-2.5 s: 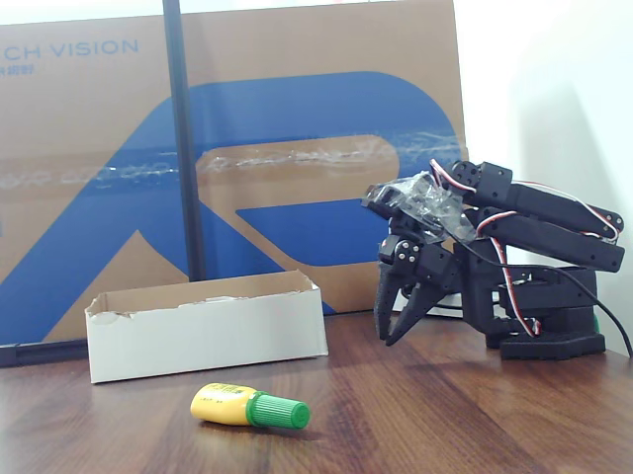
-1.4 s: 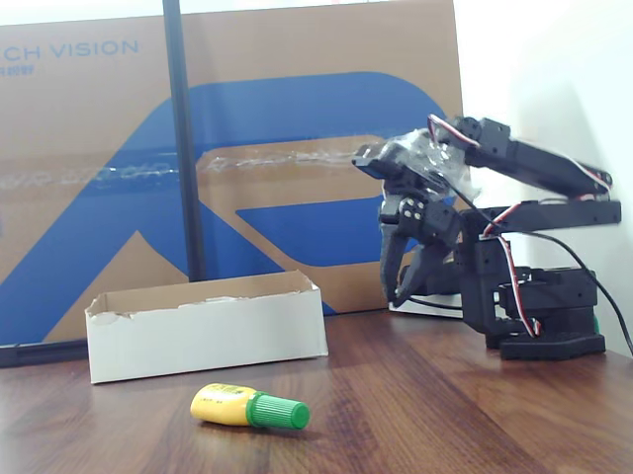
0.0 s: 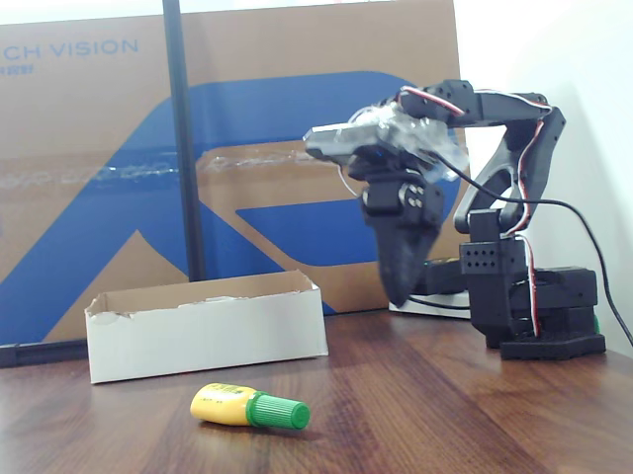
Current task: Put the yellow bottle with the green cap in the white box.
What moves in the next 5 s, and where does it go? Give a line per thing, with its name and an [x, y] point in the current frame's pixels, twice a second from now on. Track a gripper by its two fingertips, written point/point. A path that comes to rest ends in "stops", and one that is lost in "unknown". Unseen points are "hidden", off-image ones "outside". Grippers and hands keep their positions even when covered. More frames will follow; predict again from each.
yellow bottle with green cap: [249, 407] [249, 407] [249, 407] [249, 407] [249, 407] [249, 407] [249, 407] [249, 407] [249, 407] [250, 397] [251, 373]
black robot gripper: [397, 305]/[402, 303] [392, 306]/[396, 305] [387, 307]/[391, 307] [353, 316]/[363, 319] [299, 332]/[320, 338] [263, 351]/[295, 362] [252, 377]/[298, 392] [247, 388]/[296, 402] [244, 395]/[293, 406] [245, 394]/[291, 400] [254, 383]/[292, 380]

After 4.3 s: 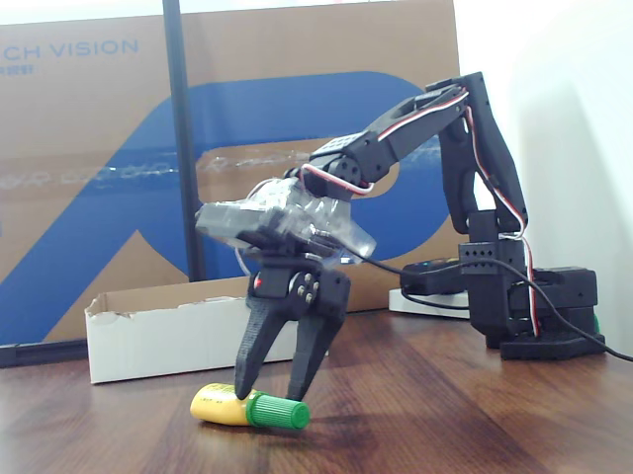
yellow bottle with green cap: [249, 407] [250, 383] [250, 343] [242, 243] [243, 211] [248, 224] [237, 229] [221, 233] [212, 235] hidden hidden
black robot gripper: [241, 399]/[291, 409] [251, 387]/[291, 388] [255, 356]/[287, 352] [239, 243]/[262, 255] [231, 204]/[249, 222] [229, 213]/[244, 233] [215, 220]/[231, 238] [199, 225]/[217, 242] [201, 230]/[217, 246] [231, 236]/[242, 248] [261, 242]/[266, 249]

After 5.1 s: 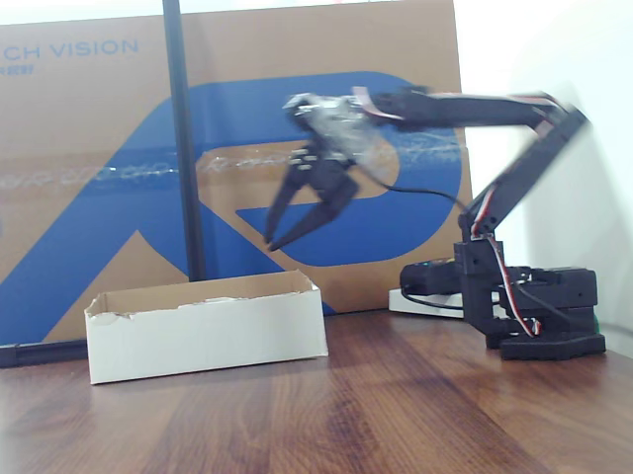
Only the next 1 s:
black robot gripper: [267, 243]/[271, 250] [321, 288]/[326, 294] [375, 333]/[381, 339]

